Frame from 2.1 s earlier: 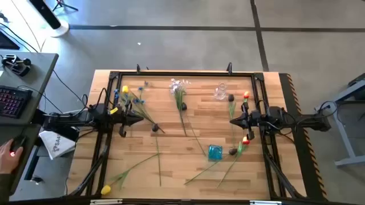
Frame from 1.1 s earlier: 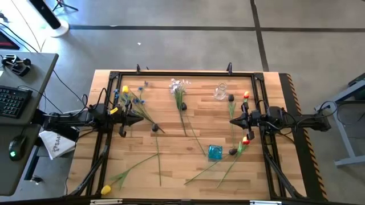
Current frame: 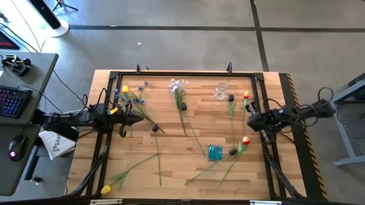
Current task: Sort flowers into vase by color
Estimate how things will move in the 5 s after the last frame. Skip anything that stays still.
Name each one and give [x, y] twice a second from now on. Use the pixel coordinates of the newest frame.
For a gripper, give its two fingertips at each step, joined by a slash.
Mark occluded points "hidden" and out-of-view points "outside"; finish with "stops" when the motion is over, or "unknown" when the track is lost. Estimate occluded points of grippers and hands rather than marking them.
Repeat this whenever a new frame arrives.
black tulip: [232, 116] [232, 116] [232, 116] [232, 116] [232, 116] [230, 116] [228, 97] [225, 79] [221, 64] [216, 67] [211, 69]
clear glass vase: [221, 91] [221, 91] [221, 91] [221, 91] [221, 91] [218, 91] [216, 91] [213, 91] stops
robot's right gripper: [246, 123]/[246, 123] [223, 115]/[223, 115] [229, 113]/[230, 113] [230, 117]/[236, 115] [228, 118]/[232, 117] [229, 118]/[229, 118] [235, 114]/[235, 114] [227, 87]/[227, 87] [217, 66]/[217, 66] [211, 66]/[212, 66] [210, 69]/[215, 65]

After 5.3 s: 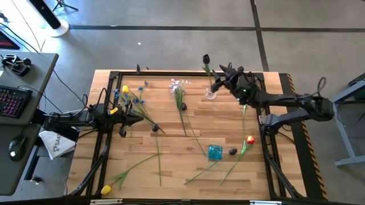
yellow tulip: [124, 175] [124, 175] [124, 175] [124, 175] [124, 175] [124, 175] [124, 175] [124, 174] [125, 170] [134, 157] [141, 149]
robot's left gripper: [144, 119]/[144, 119] [144, 119]/[144, 119] [144, 119]/[144, 119] [141, 116]/[141, 116] [152, 124]/[152, 124] [127, 152]/[127, 152] [122, 164]/[125, 169] [122, 169]/[124, 175] [124, 168]/[124, 169] [136, 153]/[136, 153] [138, 146]/[136, 148]
robot's right gripper: [212, 70]/[219, 66] [221, 85]/[227, 79] [210, 125]/[213, 117] [207, 137]/[209, 129] stops

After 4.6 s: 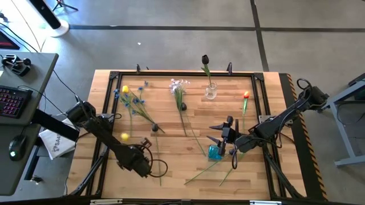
yellow tulip: [136, 154] [142, 148] [140, 148] [140, 148] [140, 147] [140, 147] [135, 150] [144, 148] [165, 141] stops
robot's left gripper: [138, 149]/[138, 149] [136, 147]/[133, 151] [131, 141]/[135, 145] [132, 137]/[138, 141] [130, 136]/[137, 139] [130, 135]/[135, 137] [133, 138]/[134, 138] [153, 135]/[153, 135] [171, 138]/[171, 138] stops
robot's right gripper: [207, 136]/[209, 128] [207, 136]/[209, 128] [207, 136]/[209, 128] [207, 136]/[209, 128] [207, 136]/[209, 128] [207, 136]/[209, 128] [207, 137]/[209, 128] [199, 148]/[199, 138] [184, 149]/[183, 140] [173, 142]/[174, 133] [171, 145]/[170, 137]

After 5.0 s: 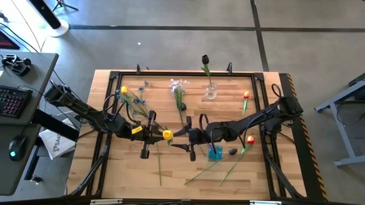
yellow tulip: [167, 140] [171, 139] [192, 137] [217, 134] [221, 133] [221, 131] [187, 136] [180, 140] stops
blue glass vase: [215, 153] [215, 153] [215, 150] [214, 146] [211, 134] [210, 129] stops
robot's left gripper: [171, 137]/[171, 137] [172, 130]/[172, 135] [165, 128]/[165, 134] [164, 129]/[164, 134] [164, 129]/[164, 134] [164, 129]/[165, 134] [164, 129]/[165, 135] [163, 129]/[164, 135] [163, 130]/[164, 135] [176, 135]/[177, 140] [192, 123]/[193, 127]
robot's right gripper: [171, 145]/[170, 137] [174, 141]/[174, 140] [204, 150]/[204, 150] [222, 141]/[222, 141] [220, 141]/[220, 141] [222, 139]/[222, 139] [188, 148]/[188, 147] [176, 144]/[177, 141] [192, 138]/[195, 131] [215, 130]/[221, 124] [211, 131]/[217, 126]

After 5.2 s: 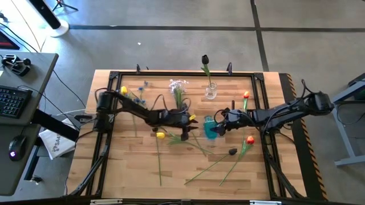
robot's left gripper: [198, 124]/[198, 128] [205, 124]/[205, 129] [205, 125]/[205, 130] [205, 129]/[204, 133] [204, 132]/[204, 137] [206, 131]/[205, 136] [195, 126]/[195, 131] [164, 134]/[163, 139] [163, 132]/[162, 137] [162, 135]/[161, 138] [147, 126]/[147, 129]
robot's right gripper: [210, 129]/[215, 125] [210, 131]/[215, 126] [210, 134]/[214, 126] [209, 135]/[213, 124] [210, 138]/[213, 126] [211, 137]/[215, 126] [219, 132]/[224, 122] [217, 146]/[220, 133] [198, 166]/[199, 150] [180, 153]/[182, 142] [177, 144]/[178, 137]

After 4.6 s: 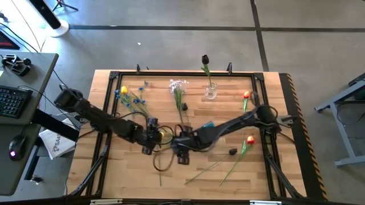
yellow tulip: [181, 142] [181, 141] [191, 138] [201, 135] [210, 125] [219, 112] [215, 111] [214, 111] [220, 111] [218, 108] [214, 105]
robot's left gripper: [160, 133]/[160, 137] [147, 127]/[147, 130] [145, 128]/[146, 131] [146, 127]/[147, 130] stops
robot's right gripper: [177, 151]/[178, 142] [177, 144]/[179, 138] [180, 141]/[180, 140] [184, 140]/[184, 140] [219, 121]/[219, 121] [216, 113]/[216, 112] [212, 115]/[212, 112] [213, 117]/[218, 108] [217, 124]/[221, 116] [220, 137]/[221, 127] [230, 137]/[236, 132]

